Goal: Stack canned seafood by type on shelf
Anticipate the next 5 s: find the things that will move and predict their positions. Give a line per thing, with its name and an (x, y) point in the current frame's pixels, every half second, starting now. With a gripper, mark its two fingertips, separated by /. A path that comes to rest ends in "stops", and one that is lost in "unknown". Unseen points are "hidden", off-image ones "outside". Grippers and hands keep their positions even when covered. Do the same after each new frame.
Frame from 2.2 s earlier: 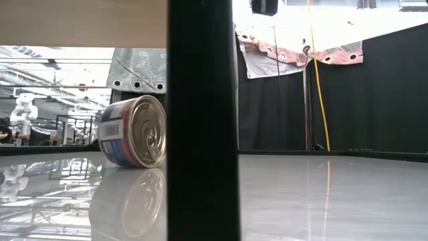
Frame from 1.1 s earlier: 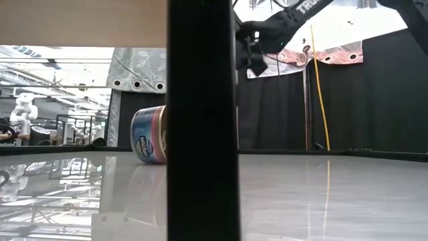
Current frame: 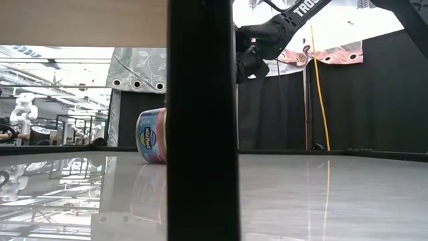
blue and pink tuna can: (163, 135) (163, 136) (164, 136) (167, 137) (171, 137) (173, 138) (173, 138) hidden hidden hidden hidden
left gripper: outside outside outside outside (138, 82)/(160, 70) (150, 116)/(186, 103) (154, 137)/(191, 129) outside outside outside outside
right gripper: (163, 102)/(209, 110) (164, 103)/(208, 112) (167, 110)/(209, 118) (182, 119)/(217, 124) (216, 108)/(245, 111) (265, 93)/(270, 93) (276, 81)/(279, 82) (273, 71)/(276, 72) outside outside outside

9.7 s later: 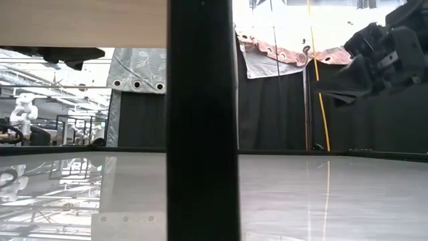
left gripper: (105, 53)/(104, 55) (106, 50)/(106, 53) (108, 48)/(107, 50) (109, 48)/(108, 50) (110, 54)/(109, 56) (107, 54)/(106, 57) (105, 53)/(105, 56) (101, 46)/(100, 48) (100, 46)/(99, 49) (100, 52)/(100, 54) (100, 52)/(100, 54)
right gripper: (312, 85)/(313, 88) (320, 79)/(321, 82) (328, 73)/(328, 76) (335, 69)/(336, 71) (342, 66)/(343, 69) (344, 52)/(345, 55) stops

